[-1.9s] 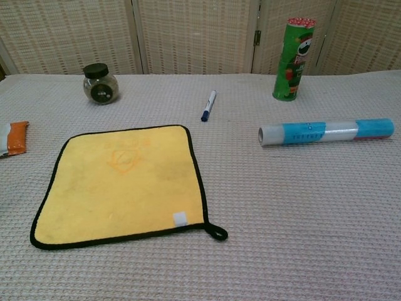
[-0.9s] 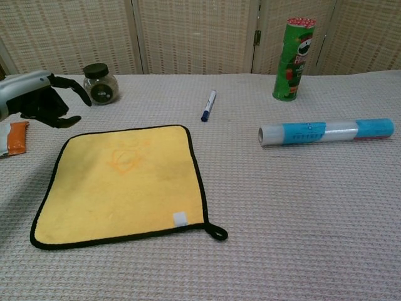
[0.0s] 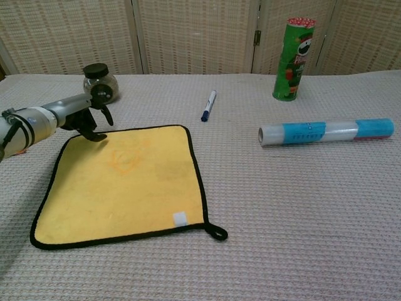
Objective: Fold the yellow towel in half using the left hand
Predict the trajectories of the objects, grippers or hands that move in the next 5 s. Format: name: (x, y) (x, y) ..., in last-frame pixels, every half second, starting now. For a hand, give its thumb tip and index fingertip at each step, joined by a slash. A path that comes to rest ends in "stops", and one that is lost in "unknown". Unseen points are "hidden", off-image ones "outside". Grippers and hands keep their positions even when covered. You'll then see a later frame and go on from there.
yellow towel with dark backing: (123, 186) (123, 186) (123, 185) (123, 185) (123, 184) (123, 185) (123, 191) (121, 201) stops
left robot hand: (106, 136)/(112, 124) (114, 138)/(118, 129) (117, 137)/(118, 130) (118, 134)/(116, 129) (117, 130)/(115, 125) (114, 141)/(112, 136) (104, 170)/(102, 165) (105, 199)/(105, 193) (98, 210)/(98, 204) (93, 204)/(103, 199) (83, 206)/(106, 179)

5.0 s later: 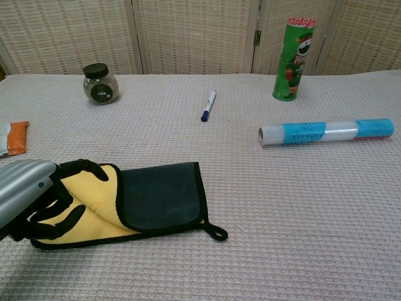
left robot hand: (83, 206)/(106, 179) (96, 182)/(119, 170) (106, 155)/(127, 152) (102, 161)/(119, 152) (101, 173)/(116, 157) (99, 175)/(112, 163) (99, 178)/(109, 167) (99, 176)/(99, 169) (71, 179)/(70, 172) (45, 196)/(48, 188) (35, 221)/(51, 207)

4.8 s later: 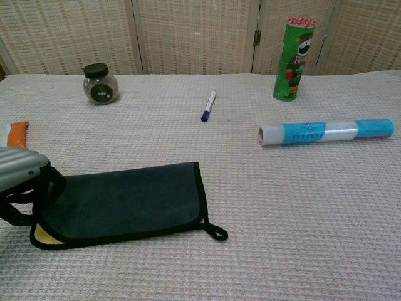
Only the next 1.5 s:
left robot hand: (38, 219)/(44, 208) (32, 225)/(61, 205) (24, 204)/(63, 167) (8, 164)/(41, 115)

